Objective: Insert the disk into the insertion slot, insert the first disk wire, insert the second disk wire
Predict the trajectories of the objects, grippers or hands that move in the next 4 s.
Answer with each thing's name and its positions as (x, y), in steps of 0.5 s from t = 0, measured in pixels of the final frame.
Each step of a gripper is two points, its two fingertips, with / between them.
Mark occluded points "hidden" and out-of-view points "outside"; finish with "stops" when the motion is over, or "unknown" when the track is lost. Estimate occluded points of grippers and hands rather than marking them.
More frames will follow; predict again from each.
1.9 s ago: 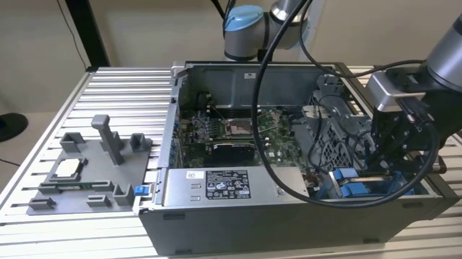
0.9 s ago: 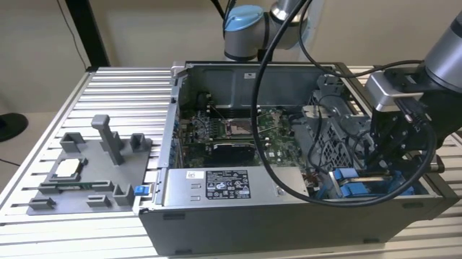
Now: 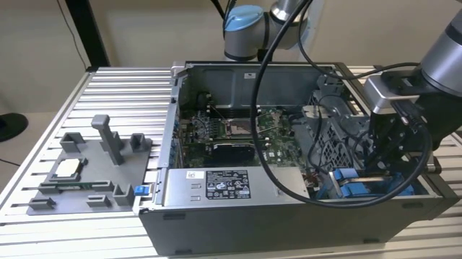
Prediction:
gripper: (372, 167)/(372, 167) (371, 168)/(371, 168) (364, 144)/(388, 188) (366, 139)/(392, 183) (371, 131)/(398, 176) (375, 124)/(404, 169) (378, 120)/(407, 165) stops

